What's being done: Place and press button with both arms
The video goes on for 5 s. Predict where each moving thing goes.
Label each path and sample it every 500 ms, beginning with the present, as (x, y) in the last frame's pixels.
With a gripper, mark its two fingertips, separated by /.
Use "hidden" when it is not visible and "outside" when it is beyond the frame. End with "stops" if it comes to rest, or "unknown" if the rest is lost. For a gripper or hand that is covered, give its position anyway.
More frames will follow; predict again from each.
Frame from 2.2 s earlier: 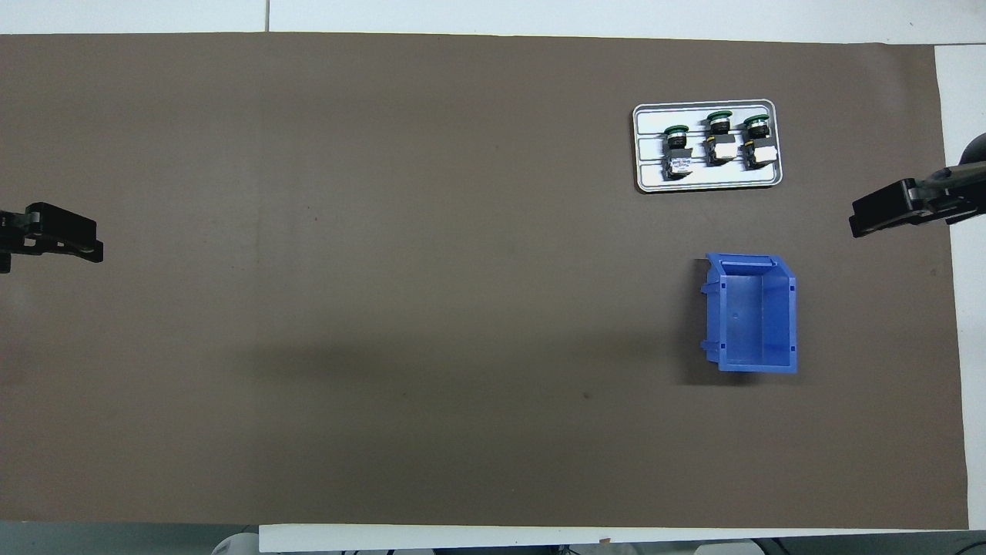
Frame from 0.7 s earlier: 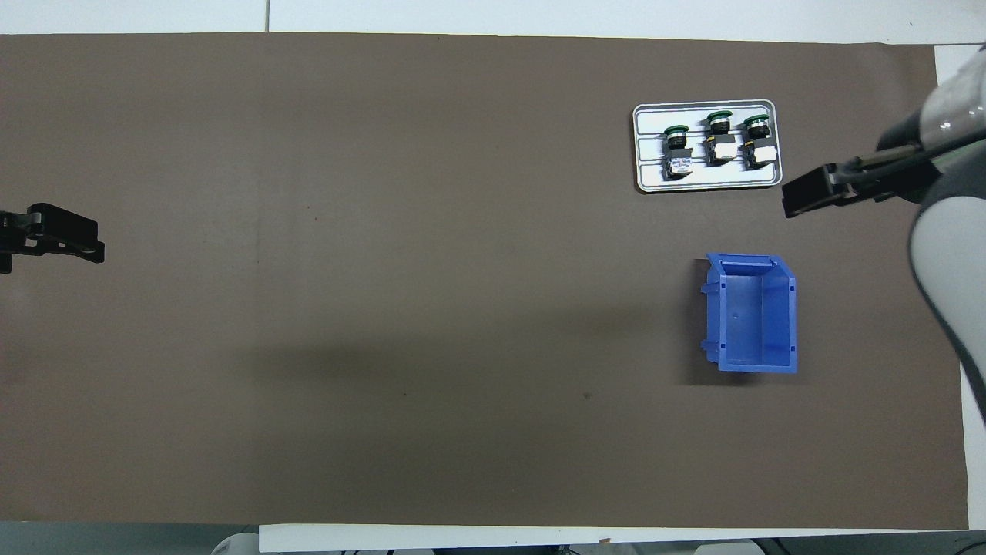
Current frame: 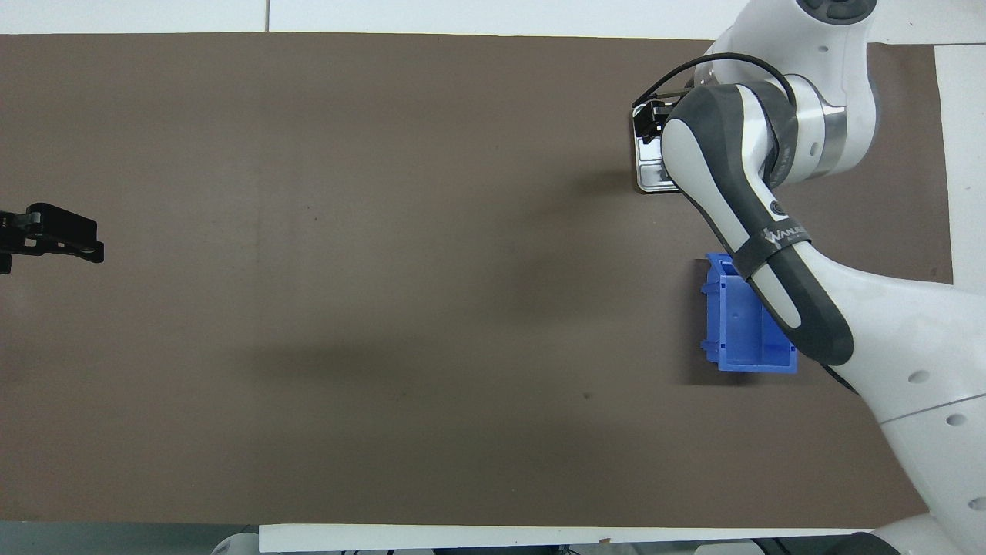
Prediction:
robot's right gripper: (702, 133)/(646, 139) (700, 126)/(648, 130) (700, 139)/(653, 144) (691, 146)/(653, 151) (681, 153)/(659, 155) (618, 181)/(592, 180) (494, 263)/(471, 249) (440, 293)/(434, 270) (447, 310)/(443, 288) (445, 315)/(439, 270) (470, 289)/(454, 232)

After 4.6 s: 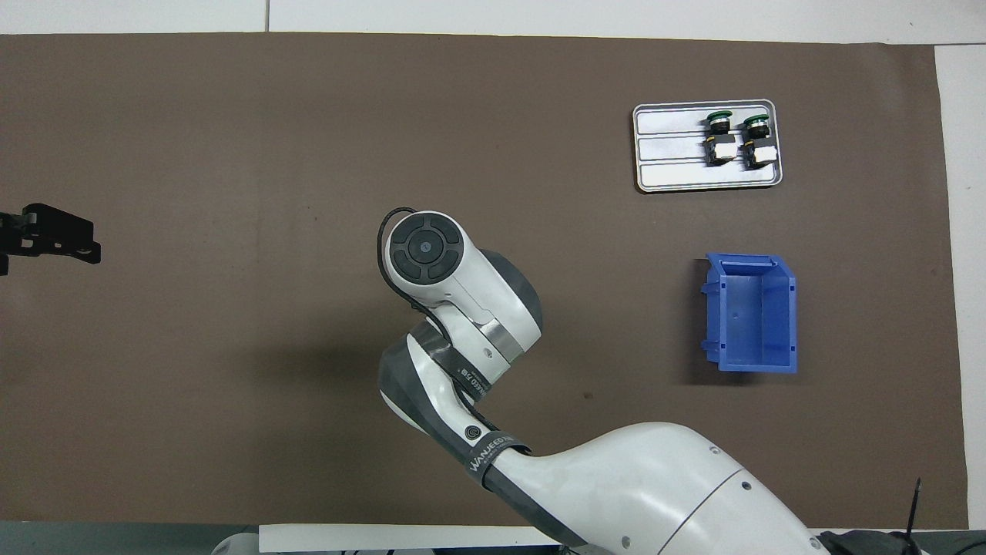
robot's left gripper: (88, 253)/(0, 265) (89, 251)/(1, 268) (108, 258)/(22, 280) (174, 251)/(98, 293) (279, 239)/(231, 296) (368, 228)/(350, 288) (414, 252)/(407, 309) (440, 271)/(437, 325) (442, 273)/(440, 324) (445, 290)/(445, 312) (445, 283)/(445, 302)
robot's right gripper: (446, 314)/(439, 269) (489, 277)/(469, 219) (658, 219)/(604, 175) (869, 200)/(790, 189) (940, 224)/(853, 223) (945, 234)/(859, 232) (959, 236)/(872, 232) stops

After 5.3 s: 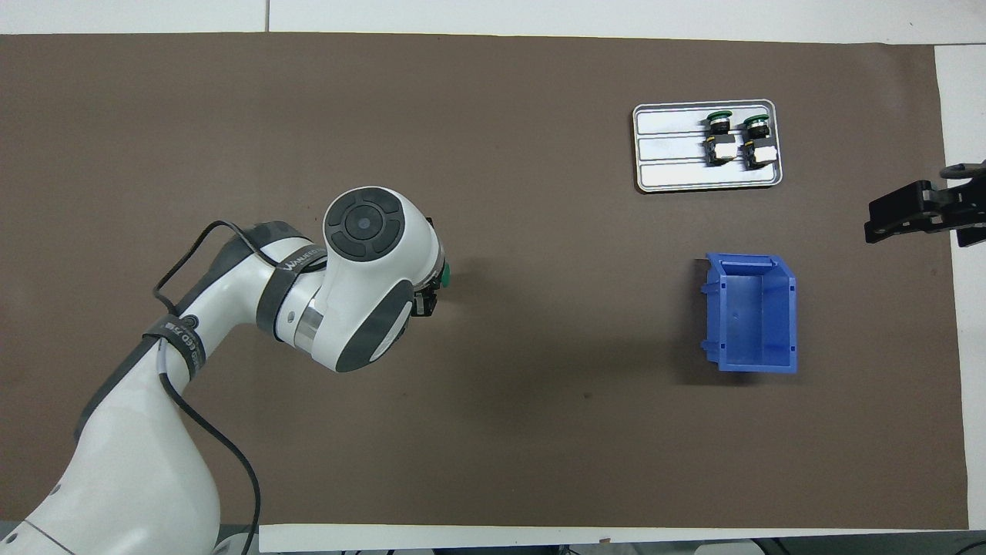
green push button: (428, 277) (421, 263) (418, 259) (406, 263) (413, 256) (427, 254) (435, 261) (438, 263) (448, 271) stops
robot's left gripper: (431, 263)/(431, 282) (421, 251)/(421, 271) (418, 246)/(416, 266) (404, 249)/(403, 269) (414, 244)/(416, 265) (427, 236)/(431, 257) (437, 248)/(440, 268) (439, 248)/(443, 267) (450, 256)/(452, 276) stops

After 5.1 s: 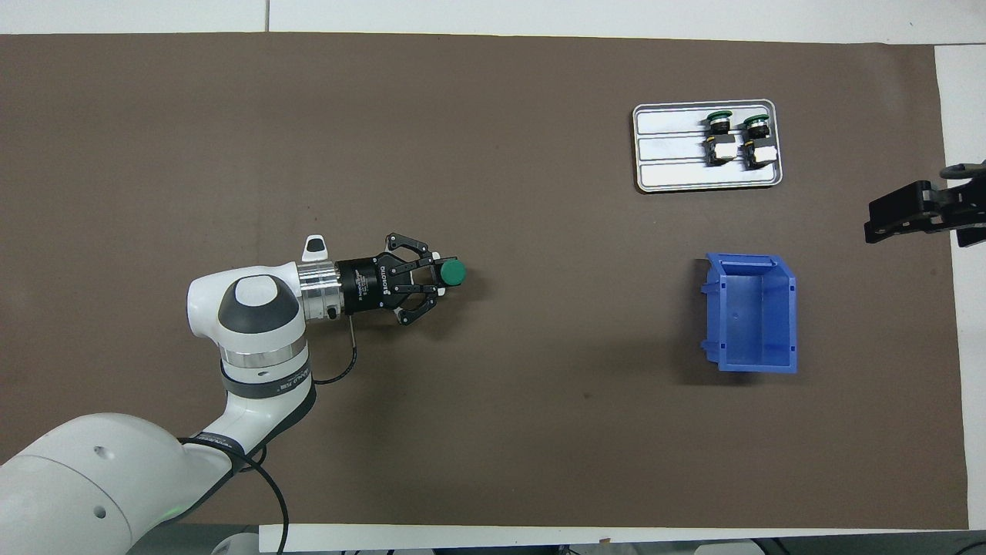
robot's left gripper: (451, 258)/(454, 277) (451, 257)/(454, 277) (446, 250)/(451, 282) (438, 241)/(446, 286) (433, 236)/(443, 290) (437, 230)/(449, 286) (434, 226)/(449, 284) (428, 222)/(443, 281) (424, 237)/(430, 295) (419, 251)/(417, 309) (379, 262)/(360, 317)

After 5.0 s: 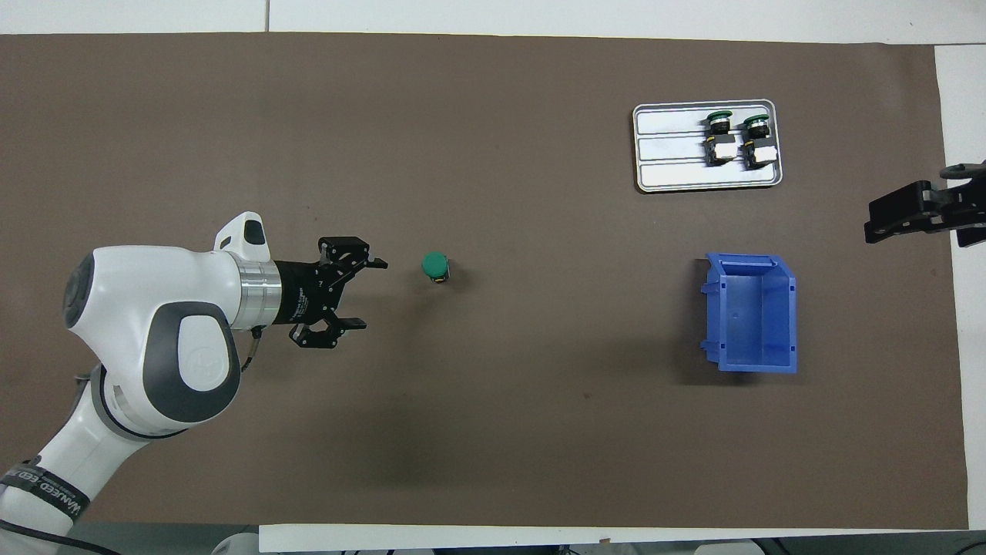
robot's left gripper: (380, 262)/(361, 317) (355, 256)/(320, 297) (394, 264)/(385, 270) (424, 261)/(424, 261) (423, 256)/(423, 256) (428, 253)/(428, 253) (430, 254)/(430, 254) (429, 253)/(429, 254) (410, 230)/(385, 245) (296, 216)/(235, 243) (135, 233)/(62, 252)
robot's right gripper: (958, 237)/(871, 234) (958, 237)/(871, 234) (958, 237)/(871, 234) (958, 237)/(871, 234) (958, 237)/(871, 234) (958, 237)/(871, 234) (958, 237)/(871, 234) (959, 237)/(872, 234) (959, 237)/(872, 234) (863, 212)/(781, 216) (580, 194)/(505, 193)

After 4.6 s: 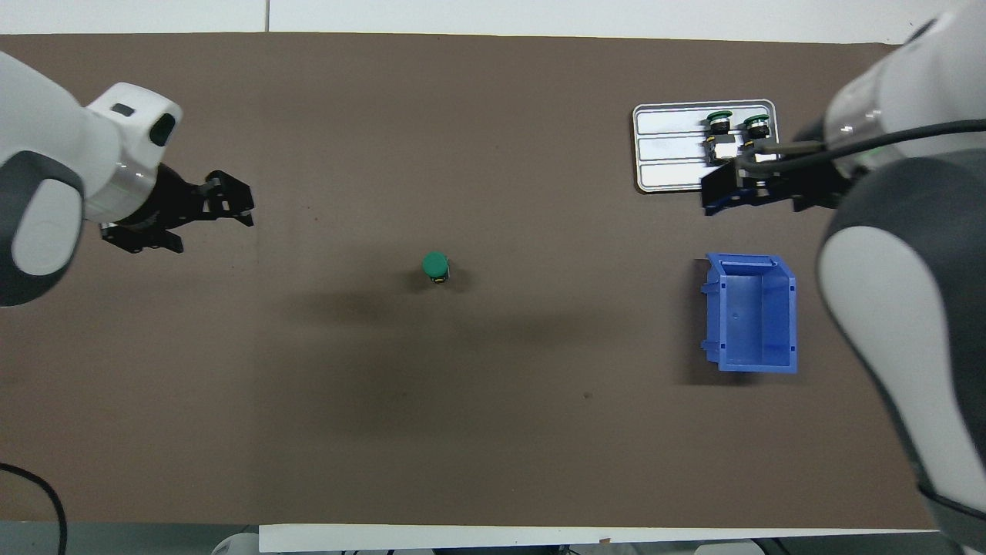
green push button: (436, 267) hidden hidden hidden hidden hidden hidden hidden (769, 278) (760, 291) (757, 297)
robot's left gripper: (247, 218)/(183, 243) (118, 239)/(42, 256) (71, 242)/outside (60, 240)/outside (58, 238)/outside (60, 238)/outside (62, 238)/outside (59, 238)/outside (57, 238)/outside stops
robot's right gripper: (790, 203)/(709, 206) (524, 202)/(453, 199) (463, 222)/(402, 221) (464, 241)/(410, 247) (455, 261)/(407, 269) (449, 264)/(426, 268) (483, 229)/(461, 230) (724, 216)/(699, 219) (779, 273)/(755, 275) (771, 287)/(749, 289) (759, 292)/(738, 293)

